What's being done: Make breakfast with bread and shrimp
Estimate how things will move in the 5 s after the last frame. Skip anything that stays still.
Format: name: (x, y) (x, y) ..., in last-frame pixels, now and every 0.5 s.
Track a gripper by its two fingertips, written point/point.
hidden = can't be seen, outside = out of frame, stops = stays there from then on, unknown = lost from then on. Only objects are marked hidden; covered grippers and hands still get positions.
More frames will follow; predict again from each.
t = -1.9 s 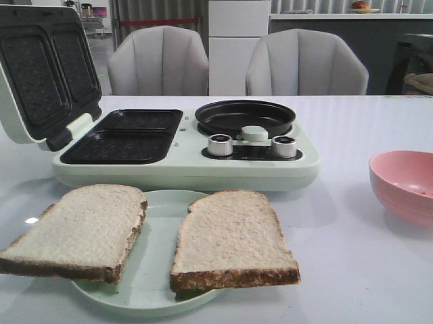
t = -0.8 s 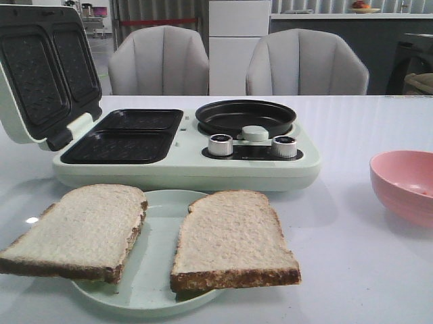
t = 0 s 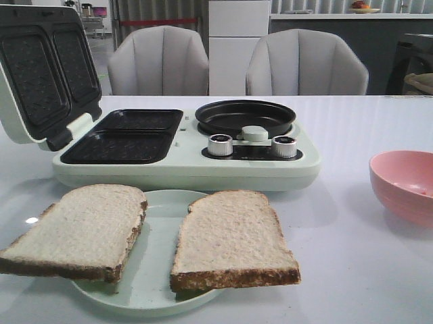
bread slice: (78, 233) (78, 233) (78, 233) (78, 233) (78, 233) (78, 233) (81, 227) (93, 197) (116, 145) (138, 93) (148, 72)
robot's left gripper: outside outside outside outside outside (36, 215)/(34, 288) (49, 205)/(50, 261) (43, 195)/(45, 216) (36, 62)/(45, 83) (84, 1)/(90, 17) (114, 50)/(118, 62)

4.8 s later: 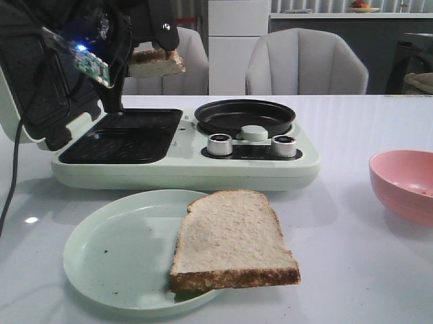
bread slice: (150, 64) (145, 82) (139, 100) (136, 111) stops
bread slice: (233, 242) (233, 242) (233, 242) (233, 242) (233, 242) (233, 242) (233, 242) (233, 242) (231, 242) (223, 185) (184, 132)
robot's left gripper: (111, 30)/(115, 44) (110, 73)/(114, 84) (113, 75)/(121, 101) (99, 53)/(110, 82) (63, 45)/(95, 72) outside outside stops
robot's right gripper: outside outside outside outside outside outside outside (300, 206)/(344, 231) (239, 226)/(274, 246) (243, 174)/(260, 184) (165, 63)/(182, 76)

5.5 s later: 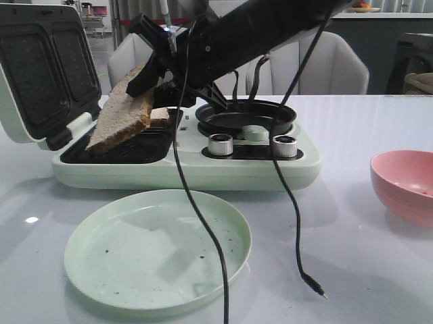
bread slice: (122, 112) (122, 131) (124, 139) (124, 140) (124, 140) (124, 140) (124, 140) (124, 140) (124, 140) hidden hidden
mint green sandwich maker lid: (44, 76) (44, 76) (44, 76) (44, 76) (44, 76) (44, 76) (44, 76) (44, 76) (47, 75) (81, 96) (122, 122)
robot's left gripper: outside outside outside outside outside outside outside outside outside (27, 31)/(33, 26) (111, 31)/(118, 29)
robot's right gripper: (132, 92)/(148, 105) (134, 98)/(162, 114) outside outside outside outside stops

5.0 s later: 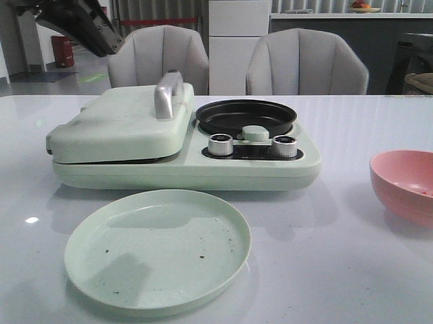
pink bowl: (414, 188) (414, 188) (414, 188) (414, 188) (414, 188) (412, 183) (409, 177) (374, 75) (285, 17) hidden hidden
shrimp: (427, 196) (427, 196) (427, 196) (427, 196) (427, 196) (425, 190) (422, 182) (382, 88) (283, 34) hidden hidden
shrimp: hidden hidden hidden hidden hidden hidden (428, 182) (392, 88) (290, 34) hidden hidden
robot's left gripper: (106, 31)/(112, 28) (77, 23)/(84, 22) outside outside stops
robot's right gripper: outside outside outside outside outside outside outside (429, 31)/outside outside outside outside

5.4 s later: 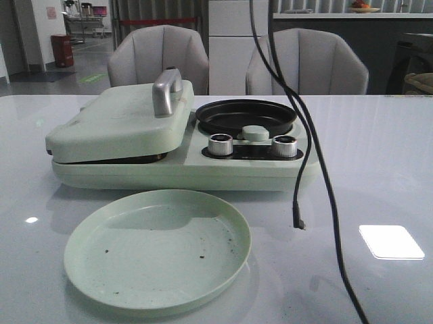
pink bowl: hidden (253, 21) (267, 4) (381, 63) (404, 157) (406, 184) stops
shrimp: hidden (241, 72) (236, 128) stops
robot's right gripper: outside outside outside outside outside outside (416, 69)/outside outside stops

